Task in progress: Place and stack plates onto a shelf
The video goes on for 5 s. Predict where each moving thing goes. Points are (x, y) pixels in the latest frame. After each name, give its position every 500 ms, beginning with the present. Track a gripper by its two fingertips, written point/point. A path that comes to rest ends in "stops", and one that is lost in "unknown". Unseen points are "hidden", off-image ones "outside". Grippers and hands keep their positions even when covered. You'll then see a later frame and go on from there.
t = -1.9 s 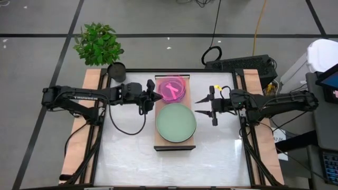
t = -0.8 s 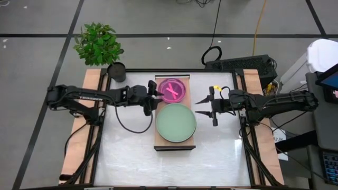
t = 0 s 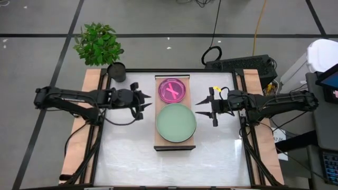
robot's left gripper: (151, 97)/(152, 103) (147, 110)/(148, 114) (143, 111)/(143, 111) (138, 112)/(138, 112) (137, 112)/(137, 112) (137, 117)/(137, 117) stops
robot's right gripper: (195, 112)/(195, 105) (197, 110)/(197, 109) (201, 109)/(201, 109) (202, 109)/(202, 109) (203, 112)/(203, 112) (203, 112)/(203, 112) (205, 114)/(205, 114) (207, 114)/(207, 114) (209, 112)/(209, 112) (212, 110)/(212, 110) (211, 109)/(211, 109)

